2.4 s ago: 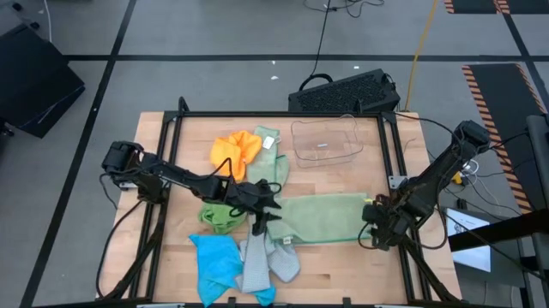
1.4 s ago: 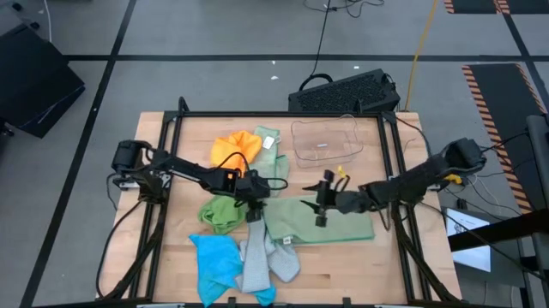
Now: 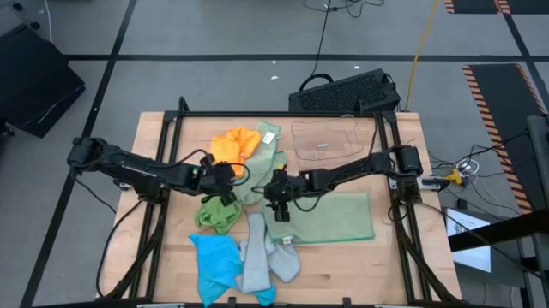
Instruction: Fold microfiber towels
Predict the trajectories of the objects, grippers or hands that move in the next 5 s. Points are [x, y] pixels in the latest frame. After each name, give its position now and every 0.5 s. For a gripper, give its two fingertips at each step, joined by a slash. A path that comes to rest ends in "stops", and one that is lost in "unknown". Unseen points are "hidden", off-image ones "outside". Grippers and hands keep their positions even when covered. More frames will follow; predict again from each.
pale green microfiber towel: [318, 218] [318, 218] [318, 218] [320, 217] [323, 211] [328, 204] [329, 203] [327, 203] [320, 202] [302, 210] [306, 217]
robot's left gripper: [231, 172]/[236, 180] [225, 166]/[231, 173] [229, 169]/[234, 176] [238, 167]/[243, 175] [260, 174]/[263, 183] [273, 169]/[278, 184] [281, 177]/[283, 190] [281, 185]/[281, 185] [277, 189]/[277, 189] [273, 216]/[273, 216] [289, 189]/[289, 189]
robot's right gripper: [266, 206]/[266, 196] [267, 206]/[266, 194] [267, 210]/[266, 201] [269, 203]/[269, 202] [287, 176]/[287, 176] [298, 171]/[298, 171] [294, 170]/[294, 170] [294, 169]/[294, 169] [296, 176]/[296, 176] [308, 206]/[308, 206] [314, 190]/[314, 190]

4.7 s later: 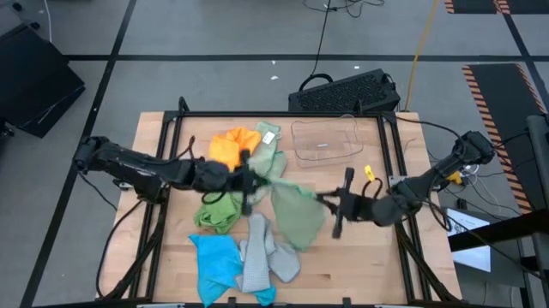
pale green microfiber towel: [298, 212] [311, 220] [323, 228] [325, 223] [329, 222] [337, 223] [341, 216] [325, 229] [327, 239] [327, 232] [326, 215]
robot's left gripper: [276, 177]/[276, 177] [288, 212]/[288, 212] [290, 197]/[289, 197] [300, 186]/[300, 187] [292, 222]/[292, 222] [308, 187]/[307, 187] [313, 201]/[313, 201] [311, 218]/[311, 218] [308, 212]/[308, 212] [312, 174]/[312, 175] [313, 185]/[313, 185]
robot's right gripper: [311, 191]/[311, 191] [323, 201]/[324, 200] [335, 208]/[335, 208] [331, 193]/[331, 193] [344, 216]/[344, 215] [342, 207]/[342, 206] [344, 199]/[344, 198] [356, 228]/[356, 228] [354, 234]/[354, 234] [347, 189]/[347, 188] [345, 184]/[345, 184]

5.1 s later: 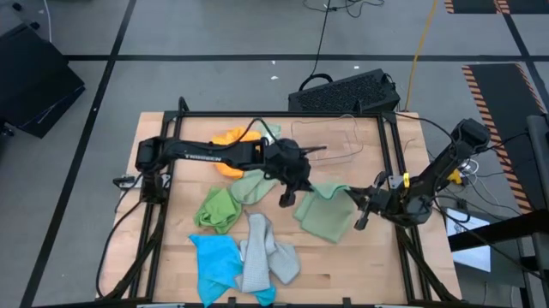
robot's left gripper: [313, 191]/[313, 191] [311, 199]/[311, 199] [312, 180]/[312, 181] [312, 169]/[312, 169] [303, 161]/[304, 170] [296, 196]/[296, 204] [299, 216]/[299, 217] [303, 225]/[303, 225] [312, 234]/[312, 236] [315, 235]/[311, 245] [316, 236]/[313, 242]
robot's right gripper: [343, 189]/[343, 188] [340, 199]/[340, 199] [337, 188]/[337, 188] [337, 181]/[337, 181] [337, 175]/[337, 174] [337, 171]/[337, 170] [337, 170]/[337, 170] [337, 170]/[337, 170] [336, 171]/[336, 171] [335, 170]/[335, 170] [336, 166]/[336, 166]

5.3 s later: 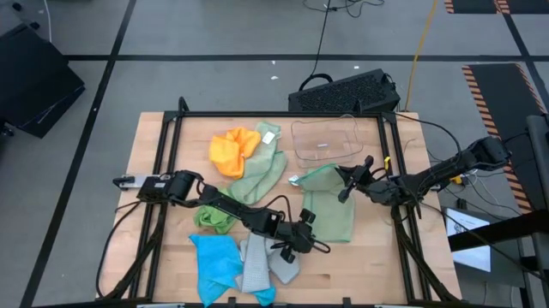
pale green microfiber towel: [327, 204] [326, 204] [325, 204] [324, 204] [323, 205] [321, 211] [320, 213] [320, 214] [320, 214] [321, 215] [322, 218]
robot's left gripper: [316, 236]/[312, 243] [313, 235]/[313, 236] [307, 224]/[307, 224] [302, 227]/[301, 228] [300, 228]/[300, 229] [299, 242]/[299, 242] [299, 241]/[299, 242] [298, 240]/[297, 243] [298, 235]/[295, 242] [297, 240]/[297, 243] [306, 254]/[306, 256]
robot's right gripper: [334, 167]/[335, 166] [334, 167]/[335, 167] [333, 170]/[333, 170] [333, 170]/[333, 170] [332, 171]/[332, 171] [330, 178]/[330, 178] [330, 179]/[330, 179] [331, 179]/[331, 178] [330, 178]/[330, 178] [330, 183]/[330, 182] [335, 185]/[335, 184]

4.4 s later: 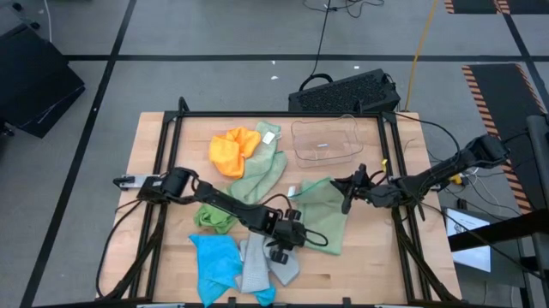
robot's left gripper: [297, 240]/[296, 243] [306, 254]/[306, 255] [309, 255]/[308, 261] [293, 205]/[295, 217] [300, 189]/[305, 206] [299, 188]/[302, 195] [299, 184]/[304, 200] [301, 195]/[302, 201] [303, 188]/[306, 203] [304, 191]/[305, 204] [303, 201]/[303, 206]

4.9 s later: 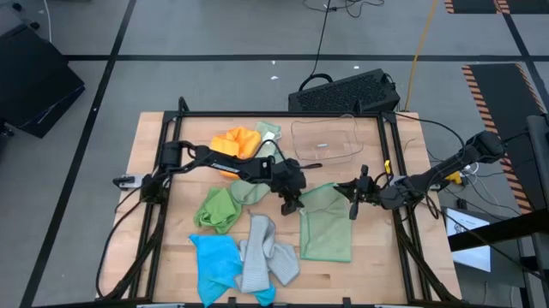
robot's left gripper: [303, 199]/[303, 207] [301, 194]/[301, 194] [303, 199]/[303, 199] [303, 204]/[303, 205] [307, 211]/[307, 212] [308, 204]/[308, 204] [311, 179]/[311, 180] [303, 208]/[303, 209] [306, 220]/[306, 221] [307, 218]/[307, 219] [309, 233]/[309, 234]
robot's right gripper: [333, 186]/[333, 185] [333, 185]/[333, 184] [332, 187]/[332, 185] [332, 204]/[332, 198] [333, 212]/[332, 202] [331, 203]/[331, 202] [335, 178]/[335, 177] [337, 203]/[337, 203] [339, 206]/[339, 206] [341, 204]/[341, 204] [343, 222]/[343, 222]

